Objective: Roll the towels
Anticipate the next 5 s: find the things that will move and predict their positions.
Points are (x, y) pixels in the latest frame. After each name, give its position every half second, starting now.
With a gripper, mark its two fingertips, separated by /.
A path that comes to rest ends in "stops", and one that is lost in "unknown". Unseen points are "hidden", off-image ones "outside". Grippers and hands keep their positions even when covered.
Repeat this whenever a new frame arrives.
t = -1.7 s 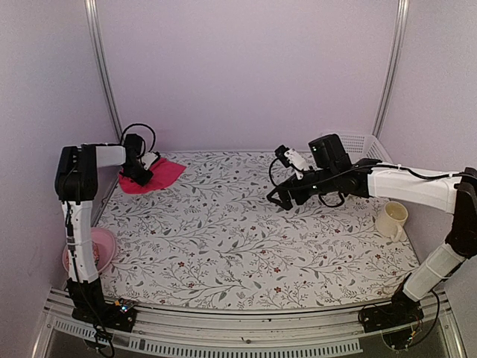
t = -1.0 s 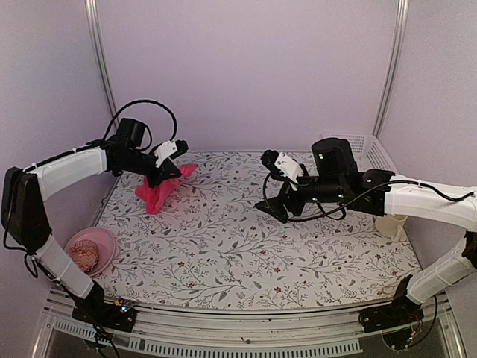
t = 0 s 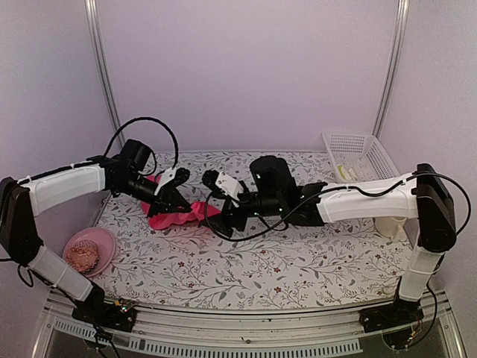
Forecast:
pink towel: (179, 211) (181, 214) (182, 215) (182, 216) (206, 203) (234, 219) (223, 219) (221, 217) (226, 219) (236, 225) (236, 226)
robot's left gripper: (191, 209)/(191, 210) (193, 214)/(193, 214) (194, 216)/(194, 216) (195, 214)/(193, 219) (179, 198)/(181, 226) (182, 186)/(190, 208) (193, 185)/(203, 200) (193, 196)/(194, 196) (185, 170)/(185, 170) (174, 222)/(173, 245) (199, 195)/(204, 211)
robot's right gripper: (201, 223)/(211, 197) (194, 219)/(201, 202) (195, 216)/(198, 208) (196, 213)/(196, 213) (242, 174)/(242, 174) (295, 188)/(296, 187) (301, 225)/(302, 225) (298, 229)/(298, 229) (303, 223)/(304, 223) (306, 218)/(306, 218) (306, 217)/(306, 217)

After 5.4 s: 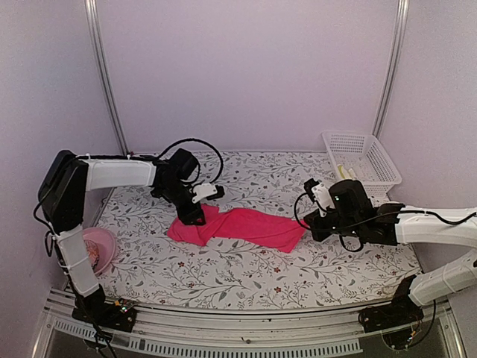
pink towel: (236, 226) (236, 227) (231, 224) (220, 217) (225, 229) (225, 229) (226, 229) (235, 212) (237, 214) (235, 224) (236, 225)
robot's left gripper: (199, 210)/(203, 224) (189, 223)/(190, 227) (181, 199)/(181, 199) (165, 189)/(171, 198) (170, 194)/(177, 212) (186, 202)/(191, 216) (185, 213)/(186, 217) (162, 169)/(162, 169) (153, 212)/(159, 221) (172, 196)/(176, 210) (198, 224)/(194, 238)
robot's right gripper: (306, 218)/(306, 218) (305, 220)/(305, 220) (307, 221)/(307, 220) (312, 217)/(312, 217) (314, 219)/(315, 219) (314, 218)/(315, 218) (314, 219)/(314, 218) (322, 214)/(322, 214) (330, 208)/(330, 208) (331, 209)/(331, 208) (328, 212)/(329, 212)

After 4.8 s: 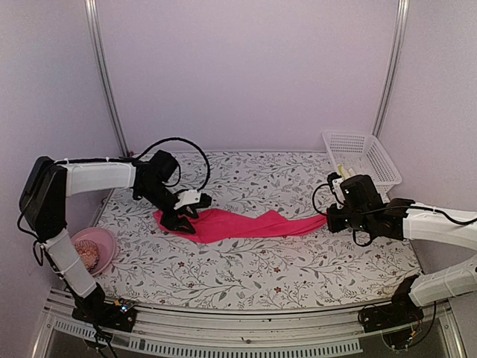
pink towel: (236, 225) (236, 225) (236, 225) (237, 224) (236, 211) (245, 232) (241, 233) (237, 233) stops
robot's left gripper: (197, 218)/(194, 233) (199, 231)/(193, 245) (199, 234)/(195, 242) (197, 233)/(197, 233) (189, 182)/(189, 183) (195, 237)/(194, 248) (198, 220)/(199, 229) (193, 223)/(194, 232) (194, 219)/(192, 228) (193, 227)/(191, 234) (193, 230)/(193, 230)
robot's right gripper: (329, 211)/(329, 211) (327, 213)/(327, 212) (325, 212)/(326, 212) (325, 214)/(326, 214) (331, 211)/(331, 211) (342, 203)/(342, 203) (342, 204)/(342, 204) (340, 207)/(341, 207) (339, 208)/(339, 208) stops

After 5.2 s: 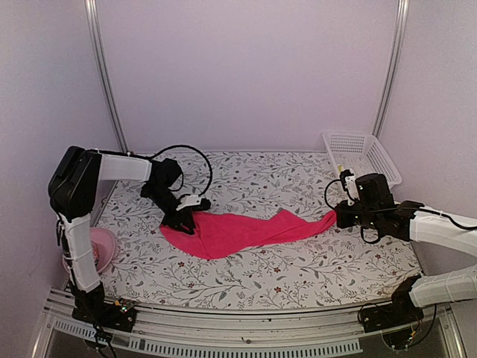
pink towel: (237, 233) (237, 233) (237, 233) (238, 232) (236, 214) (237, 198) (262, 213) (267, 221) (262, 225) stops
robot's left gripper: (193, 228)/(192, 233) (193, 229)/(192, 234) (194, 231)/(193, 233) (194, 223)/(194, 223) (170, 181)/(170, 181) (123, 144)/(123, 144) (111, 138)/(111, 138) (167, 183)/(171, 197) (178, 205)/(180, 221) (182, 211)/(184, 222) (182, 215)/(183, 222)
robot's right gripper: (337, 208)/(337, 208) (336, 208)/(337, 208) (336, 209)/(336, 208) (336, 209)/(336, 209) (332, 192)/(333, 192) (327, 170)/(328, 170) (328, 151)/(328, 150) (328, 177)/(328, 177) (324, 185)/(324, 185) (324, 189)/(324, 189) (324, 189)/(324, 189)

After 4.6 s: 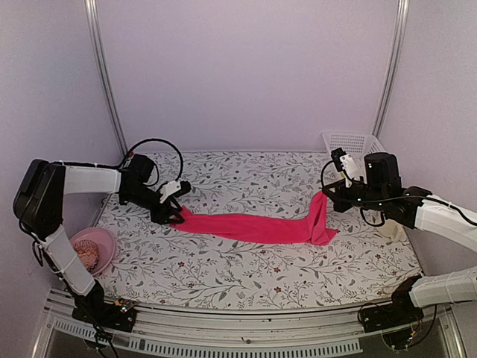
pink towel: (262, 225) (262, 225) (262, 225) (245, 212) (220, 185) (230, 208) (238, 205) (241, 200) (241, 205) (241, 208) (241, 210)
robot's left gripper: (181, 211)/(183, 221) (182, 218)/(183, 224) (183, 220)/(183, 220) (169, 181)/(169, 181) (123, 120)/(123, 120) (145, 146)/(145, 146) (166, 170)/(166, 170) (162, 175)/(162, 175) (163, 186)/(163, 186) (161, 191)/(161, 191) (160, 202)/(160, 202)
robot's right gripper: (323, 189)/(324, 189) (324, 189)/(324, 189) (324, 189)/(324, 189) (323, 188)/(324, 188) (340, 150)/(340, 150) (328, 143)/(329, 143) (318, 153)/(318, 153) (313, 165)/(313, 165) (320, 178)/(320, 178) (328, 182)/(329, 182) (330, 189)/(331, 189)

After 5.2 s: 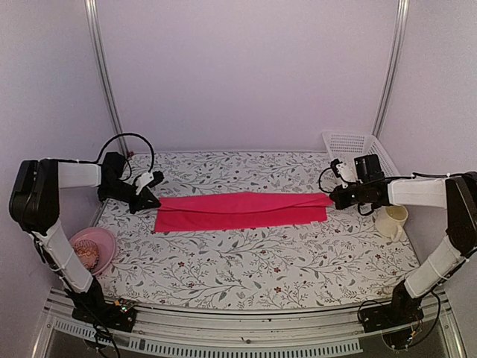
pink towel: (241, 211) (241, 213) (241, 213) (241, 213) (242, 206) (242, 194) (240, 208) (238, 220) (236, 208) (236, 211) (236, 215)
robot's left gripper: (159, 204)/(159, 204) (157, 209)/(157, 209) (156, 214)/(156, 214) (156, 219)/(156, 219) (157, 201)/(157, 201) (148, 157)/(148, 157) (130, 148)/(130, 148) (159, 179)/(159, 179) (161, 180)/(161, 180) (155, 176)/(155, 176) (150, 184)/(150, 184)
robot's right gripper: (331, 196)/(331, 196) (335, 198)/(335, 198) (333, 204)/(333, 204) (329, 210)/(329, 210) (333, 182)/(334, 182) (344, 151)/(344, 151) (358, 146)/(358, 146) (319, 171)/(319, 171) (310, 161)/(310, 161) (314, 172)/(314, 172) (321, 183)/(321, 183)

